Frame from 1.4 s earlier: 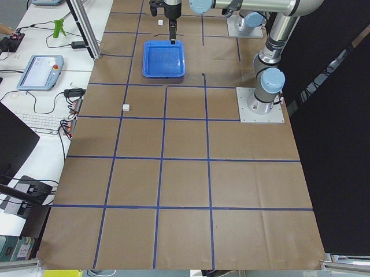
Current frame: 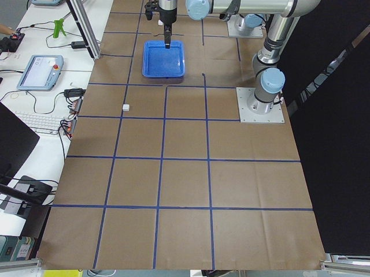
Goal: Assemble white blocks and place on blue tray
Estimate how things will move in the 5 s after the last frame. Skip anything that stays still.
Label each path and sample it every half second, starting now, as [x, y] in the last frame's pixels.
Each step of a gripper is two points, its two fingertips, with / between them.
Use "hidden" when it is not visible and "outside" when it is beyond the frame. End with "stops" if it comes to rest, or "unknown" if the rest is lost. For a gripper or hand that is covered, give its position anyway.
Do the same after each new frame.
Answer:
white block: [126, 107] [126, 107] [126, 107] [126, 107] [126, 107] [126, 107] [127, 107] [132, 87] [145, 65] [154, 61] [160, 61]
robot's left gripper: [167, 50]/[167, 38] [149, 73]/[151, 61] [132, 94]/[136, 82] [125, 105]/[129, 93] [123, 111]/[127, 99] [124, 113]/[127, 103] [125, 109]/[126, 105] [126, 91]/[129, 87] [142, 67]/[146, 65] [157, 58]/[162, 57] [164, 59]/[169, 58]
robot's right gripper: outside outside outside outside outside [169, 5]/[157, 5] [169, 16]/[158, 15] [171, 20]/[159, 20] [170, 21]/[159, 20] [167, 21]/[158, 21] [165, 21]/[158, 21]

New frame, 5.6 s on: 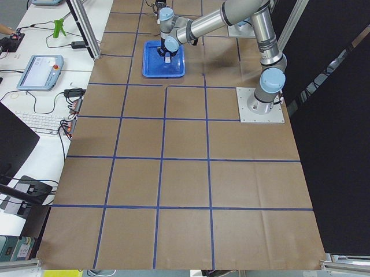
white block: [160, 22] [157, 13] hidden hidden hidden [164, 44] [165, 52] [166, 54] [167, 56] stops
robot's left gripper: [166, 61]/[171, 61] [165, 61]/[171, 61] [160, 58]/[171, 58] [161, 52]/[173, 50] [169, 47]/[180, 42] [168, 46]/[176, 37] [171, 46]/[175, 35] [173, 44]/[175, 33] stops
robot's right gripper: [163, 21]/[159, 20] [160, 15]/[156, 14] [163, 8]/[159, 7] [167, 15]/[163, 15] [167, 28]/[162, 27] [168, 43]/[163, 42] [168, 51]/[163, 50] [170, 53]/[165, 53] [170, 54]/[165, 54] stops

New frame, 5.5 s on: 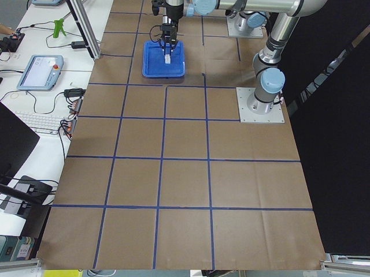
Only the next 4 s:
robot's right gripper: [170, 56]/[166, 56] [171, 56]/[165, 55] [170, 54]/[162, 53] [167, 42]/[155, 40] [169, 29]/[158, 25] [172, 11]/[165, 5] outside outside outside

